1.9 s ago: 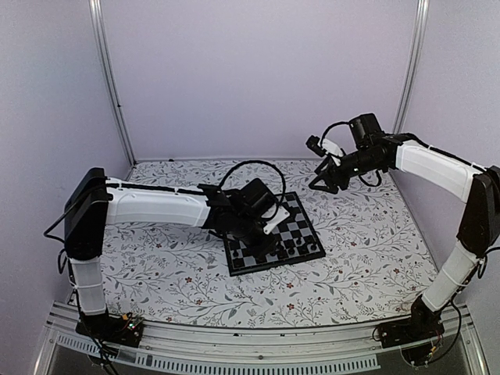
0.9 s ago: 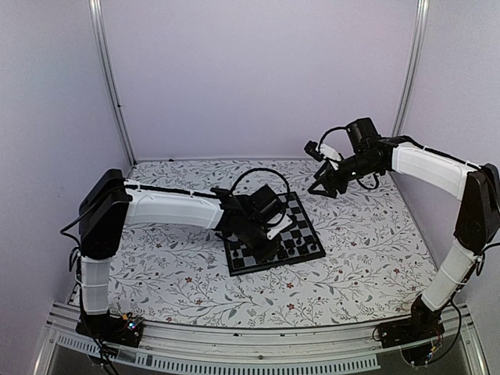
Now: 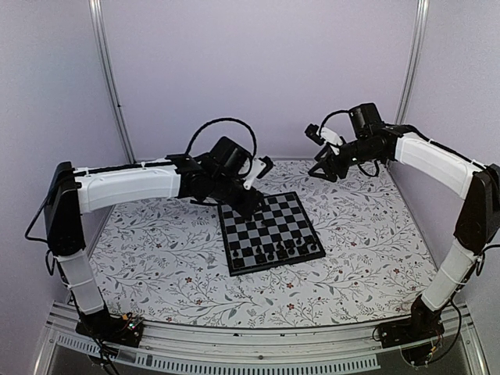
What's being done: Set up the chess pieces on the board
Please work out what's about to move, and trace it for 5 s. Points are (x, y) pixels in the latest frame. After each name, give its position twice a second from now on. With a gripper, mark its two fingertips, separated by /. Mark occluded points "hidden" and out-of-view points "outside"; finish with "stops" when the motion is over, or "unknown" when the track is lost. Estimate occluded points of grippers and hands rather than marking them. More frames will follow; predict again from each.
black chess knight: (249, 218) (249, 218) (249, 218) (249, 218) (249, 218) (249, 218) (250, 218) (244, 206) (241, 204) stops
robot's left gripper: (251, 198)/(263, 207) (234, 198)/(245, 203) (217, 206)/(228, 208) (208, 203)/(220, 204) (207, 202)/(220, 204) (207, 202)/(220, 204) (212, 197)/(224, 195) (227, 204)/(235, 198) (234, 206)/(240, 199) (239, 204)/(240, 201) (237, 201)/(238, 200)
robot's right gripper: (310, 174)/(317, 159) (290, 195)/(294, 187) (260, 211)/(264, 202) (250, 220)/(254, 210) (249, 223)/(253, 215) (249, 221)/(250, 217) (251, 221)/(253, 217) (246, 203)/(247, 200) (245, 207)/(246, 204) (243, 208)/(244, 205) (260, 206)/(263, 195)

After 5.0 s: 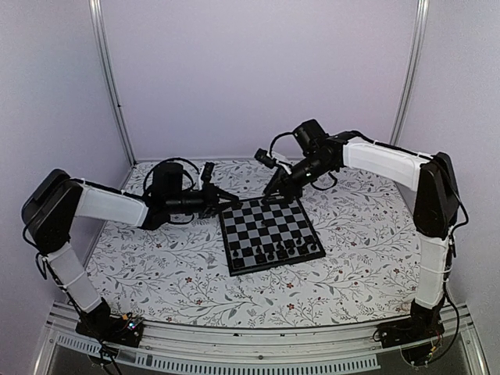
black chess knight: (238, 205) (236, 214) (237, 253) (241, 257) (244, 258) (248, 260) stops
robot's left gripper: (236, 200)/(237, 199) (239, 211)/(240, 212) (250, 244)/(251, 245) (254, 250)/(255, 252) (253, 254)/(255, 257) (251, 254)/(255, 260) (250, 248)/(255, 256) (253, 198)/(260, 205) (261, 213)/(267, 216) (261, 218)/(267, 221) (261, 221)/(267, 223)
robot's right gripper: (265, 202)/(267, 192) (312, 178)/(323, 164) (326, 188)/(339, 172) (323, 213)/(334, 196) (322, 213)/(333, 197) (322, 213)/(332, 197) (321, 215)/(331, 198) (321, 212)/(327, 199) (321, 216)/(327, 204) stops

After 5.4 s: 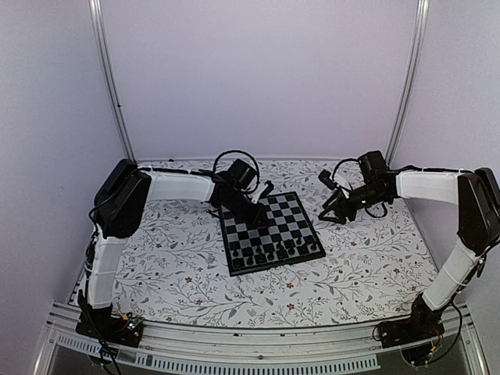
robot's left gripper: (262, 222)/(267, 224) (264, 221)/(268, 223) (264, 219)/(270, 221) (272, 213)/(279, 215) (272, 216)/(277, 218) (270, 219)/(274, 221) (265, 221)/(270, 222) (265, 221)/(269, 222) (267, 222)/(269, 223) (262, 223)/(264, 223) (262, 222)/(264, 222)
robot's right gripper: (320, 218)/(324, 207) (318, 221)/(323, 210) (317, 223)/(321, 212) (316, 224)/(320, 214) (315, 224)/(319, 214) (314, 225)/(318, 216) (314, 226)/(317, 217) (313, 227)/(317, 217) (308, 227)/(311, 217) (281, 221)/(285, 212) (273, 226)/(277, 219)

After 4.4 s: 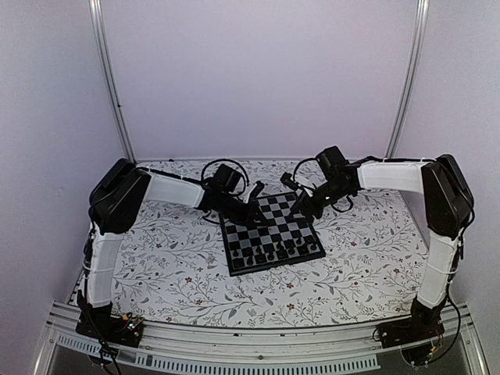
robot's right gripper: (288, 220)/(292, 211) (274, 226)/(279, 218) (268, 224)/(271, 220) (268, 226)/(270, 222) (268, 228)/(271, 224) (271, 229)/(274, 225) stops

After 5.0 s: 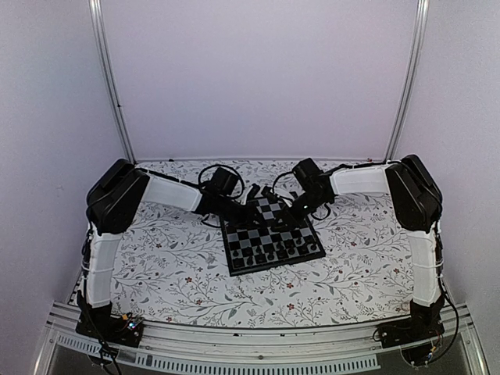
black chess pawn: (266, 223) (264, 223) (264, 223) (264, 224) (263, 224) (263, 224) (263, 225) (263, 228) (269, 231) (268, 242) (268, 246)
robot's left gripper: (262, 225)/(265, 225) (262, 225)/(264, 224) (262, 225)/(264, 224) (262, 225)/(263, 224) (257, 219)/(261, 217) (229, 158)/(236, 158) (208, 162)/(221, 166) (214, 167)/(225, 171) stops
robot's right gripper: (272, 230)/(275, 225) (266, 232)/(268, 226) (264, 232)/(266, 226) (262, 233)/(263, 226) (260, 236)/(264, 225) (262, 219)/(266, 209) (259, 230)/(263, 221) (260, 228)/(261, 226) (269, 229)/(270, 228) (268, 242)/(268, 240) (267, 246)/(267, 244)

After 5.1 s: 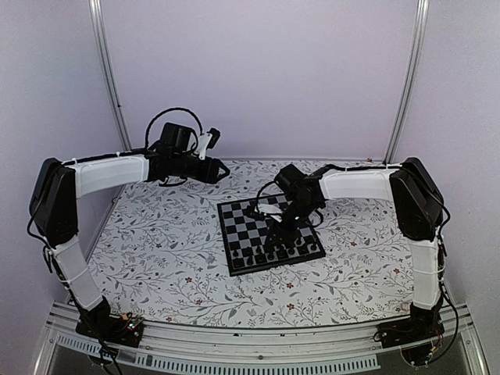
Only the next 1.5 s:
robot's left gripper: (217, 170)/(228, 172) (218, 171)/(229, 174) (215, 169)/(228, 173) (177, 135)/(205, 144)
robot's right gripper: (267, 246)/(268, 244) (267, 246)/(268, 242) (275, 216)/(278, 208) (363, 155)/(382, 147)

